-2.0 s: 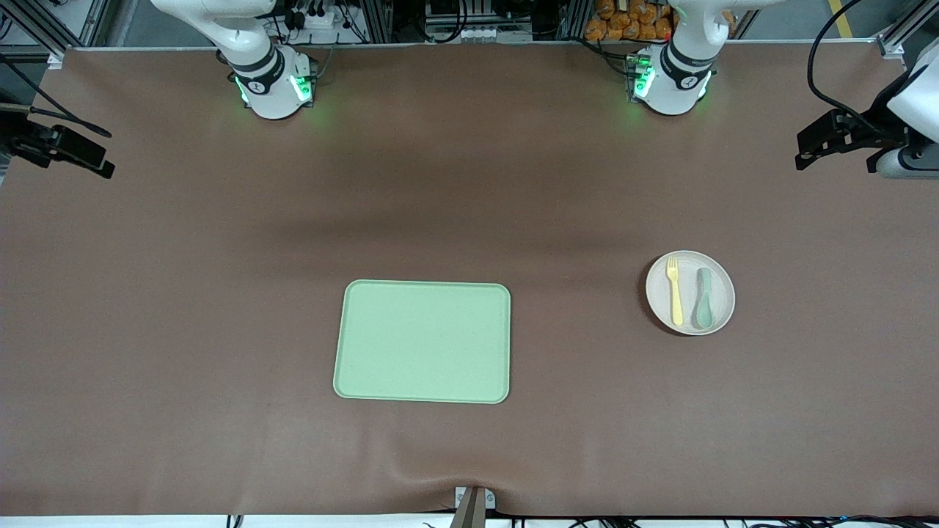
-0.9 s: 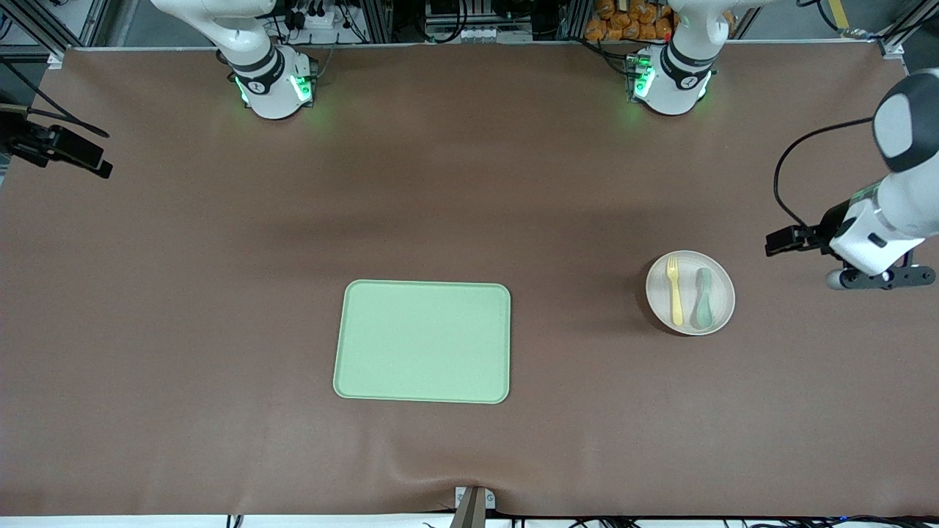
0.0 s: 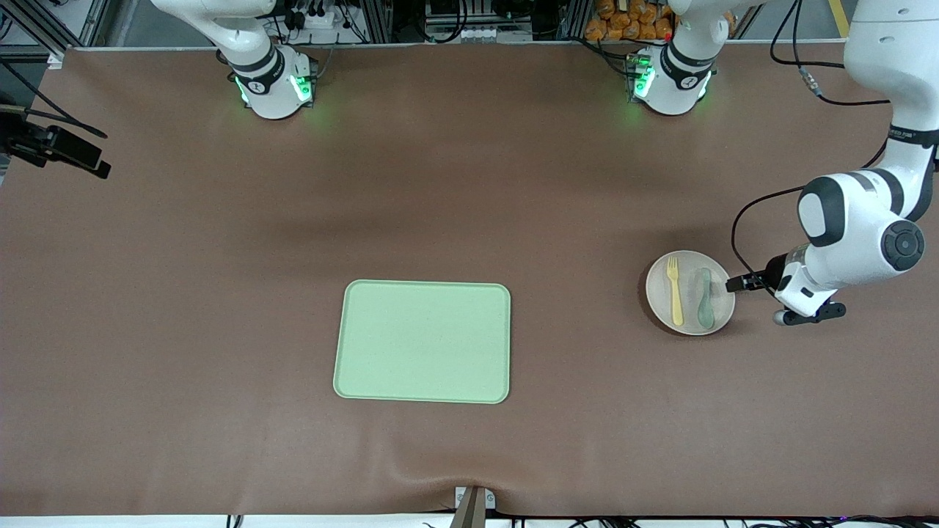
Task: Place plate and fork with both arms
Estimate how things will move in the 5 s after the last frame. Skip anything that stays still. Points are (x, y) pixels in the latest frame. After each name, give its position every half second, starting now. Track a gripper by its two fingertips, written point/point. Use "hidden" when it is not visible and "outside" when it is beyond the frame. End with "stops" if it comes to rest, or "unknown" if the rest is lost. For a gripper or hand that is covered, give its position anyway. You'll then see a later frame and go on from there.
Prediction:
round beige plate: (691, 293) (691, 293) (691, 293) (672, 301) (653, 308) (595, 304) (522, 297) (471, 303) (458, 315) (458, 325) (454, 327)
yellow fork: (675, 290) (675, 290) (675, 290) (657, 299) (638, 308) (581, 302) (509, 296) (460, 302) (446, 314) (447, 325) (443, 327)
green spoon: (704, 298) (704, 298) (704, 298) (688, 305) (671, 313) (613, 310) (539, 305) (489, 309) (474, 320) (474, 329) (470, 332)
robot's left gripper: (729, 288)/(757, 283) (720, 293)/(742, 288) (720, 292)/(733, 288) (721, 291)/(724, 290) (699, 300)/(701, 300) (644, 300)/(646, 300) (560, 295)/(562, 295) (509, 295)/(511, 295) (496, 308)/(498, 308) (496, 315)/(497, 315) (490, 319)/(492, 319)
robot's right gripper: (48, 162)/(106, 172) (48, 162)/(106, 172) (48, 162)/(106, 172) (48, 162)/(106, 172) (48, 162)/(106, 172) (48, 162)/(106, 172) (48, 162)/(106, 172) (48, 162)/(106, 172) (52, 164)/(109, 174) (68, 175)/(124, 184) (68, 176)/(124, 185)

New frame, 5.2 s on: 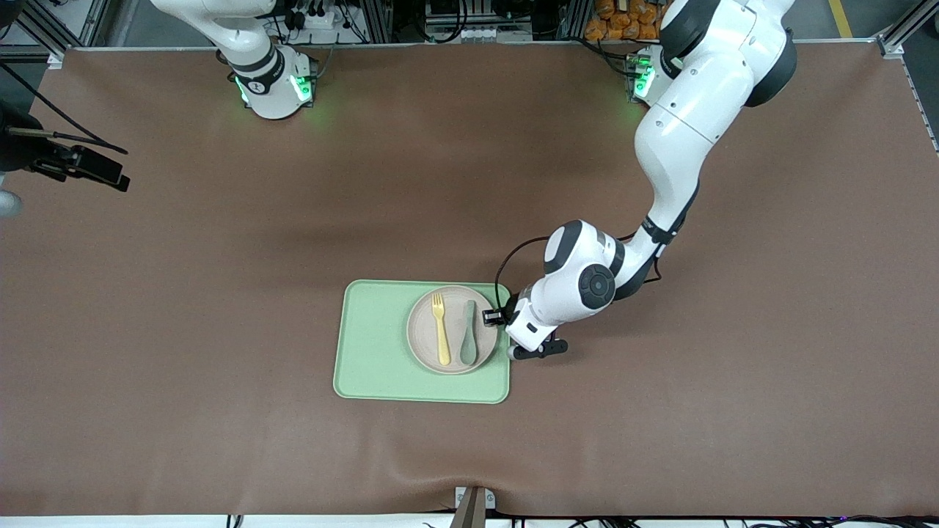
robot's left gripper: (485, 321)/(496, 320) (484, 309)/(523, 307) (631, 269)/(679, 261) (759, 223)/(812, 213) (780, 209)/(836, 201) (795, 200)/(854, 195) (785, 186)/(845, 182) stops
robot's right gripper: (69, 176)/(125, 185) (74, 182)/(130, 191) (74, 182)/(130, 191) (79, 187)/(134, 195) (98, 205)/(151, 212) (186, 256)/(236, 257) (306, 283)/(352, 292) (382, 323)/(425, 329) (405, 327)/(443, 333) (416, 329)/(452, 334) (422, 329)/(450, 327)

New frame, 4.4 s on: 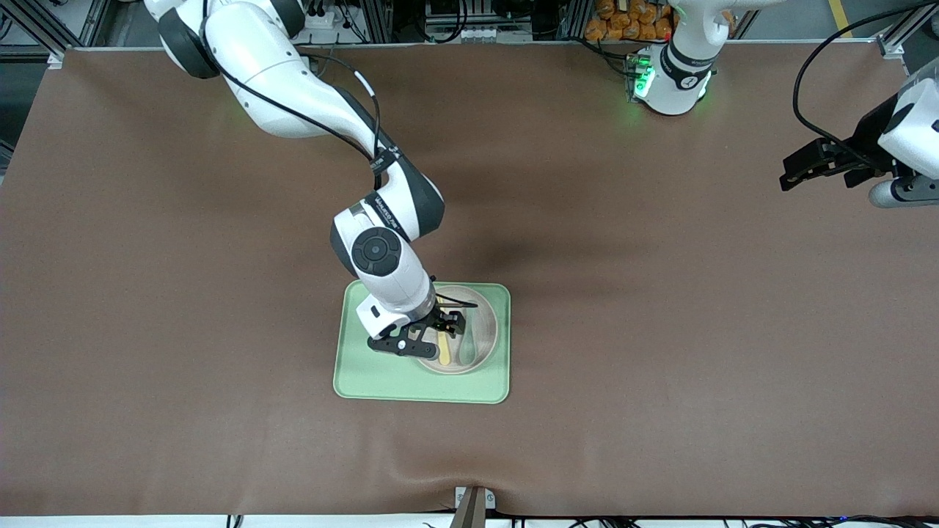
yellow fork: (442, 329) (442, 329) (442, 329) (442, 329) (442, 329) (443, 329) (441, 330) (393, 346) (374, 348) stops
robot's right gripper: (416, 329)/(453, 334) (420, 329)/(450, 328) (422, 324)/(444, 321) (422, 324)/(443, 321) (427, 327)/(445, 324) (435, 327)/(442, 325) (437, 323)/(443, 323) (379, 348)/(385, 347) (364, 341)/(370, 341) (349, 338)/(382, 337) (280, 336)/(325, 339)

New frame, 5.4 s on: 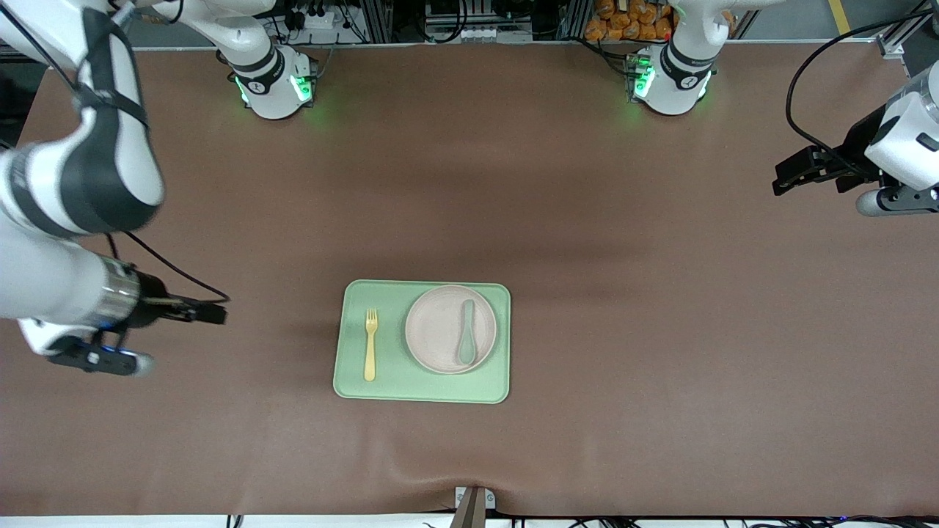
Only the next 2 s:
robot's left gripper: (777, 191)/(835, 187) (779, 189)/(837, 186) (787, 180)/(846, 177) (795, 178)/(856, 176) (799, 178)/(861, 175)
robot's right gripper: (175, 311)/(224, 319) (94, 250)/(147, 261) (89, 198)/(142, 209) (96, 195)/(149, 203) (78, 201)/(138, 200)

